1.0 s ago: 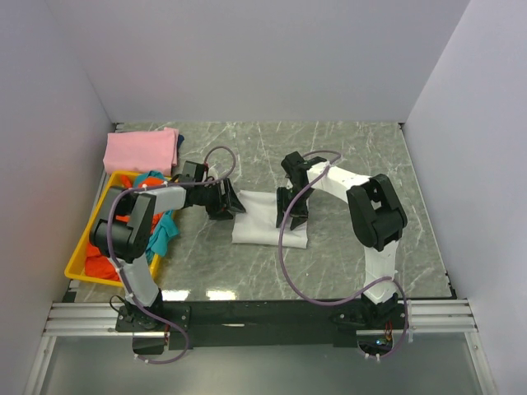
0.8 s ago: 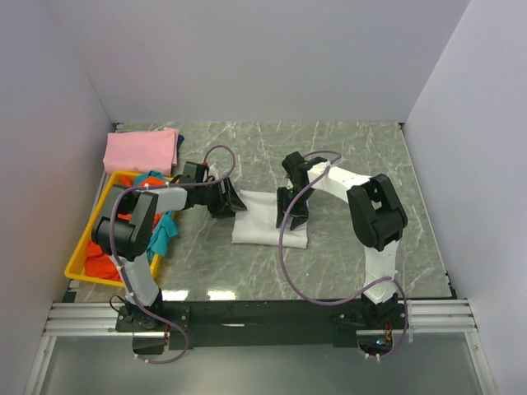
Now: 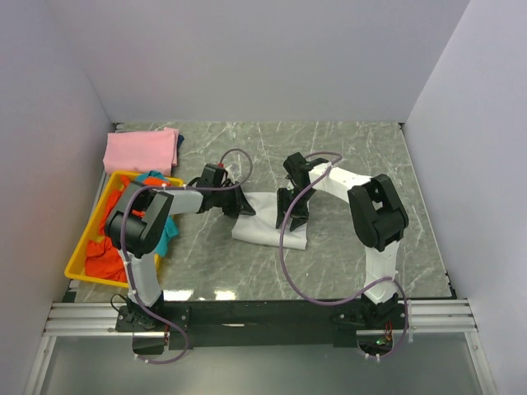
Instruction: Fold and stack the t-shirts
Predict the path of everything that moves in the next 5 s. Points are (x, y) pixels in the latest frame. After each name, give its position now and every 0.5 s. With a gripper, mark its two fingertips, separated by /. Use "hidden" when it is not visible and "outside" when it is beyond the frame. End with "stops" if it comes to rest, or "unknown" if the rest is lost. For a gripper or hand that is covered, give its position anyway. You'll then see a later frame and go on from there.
folded white t-shirt: (270, 220) (250, 209) (213, 181) (192, 162) (175, 150) (162, 139) (154, 138) (149, 142) (144, 149) stops
robot's left gripper: (253, 214)/(254, 214) (231, 199)/(231, 199) (193, 165)/(193, 165) (176, 143)/(176, 143) (167, 133)/(167, 133) (152, 119)/(152, 119) (139, 121)/(139, 121) (131, 130)/(131, 130) (123, 139)/(124, 139) (101, 134)/(128, 129) (133, 134)/(160, 123)
robot's right gripper: (277, 228)/(289, 230) (279, 226)/(292, 228) (286, 226)/(299, 228) (287, 225)/(301, 227) (287, 225)/(300, 227) (288, 230)/(302, 232) (289, 233)/(303, 235) (289, 233)/(303, 235) (291, 237)/(304, 239) (290, 231)/(304, 232) (294, 216)/(309, 218)

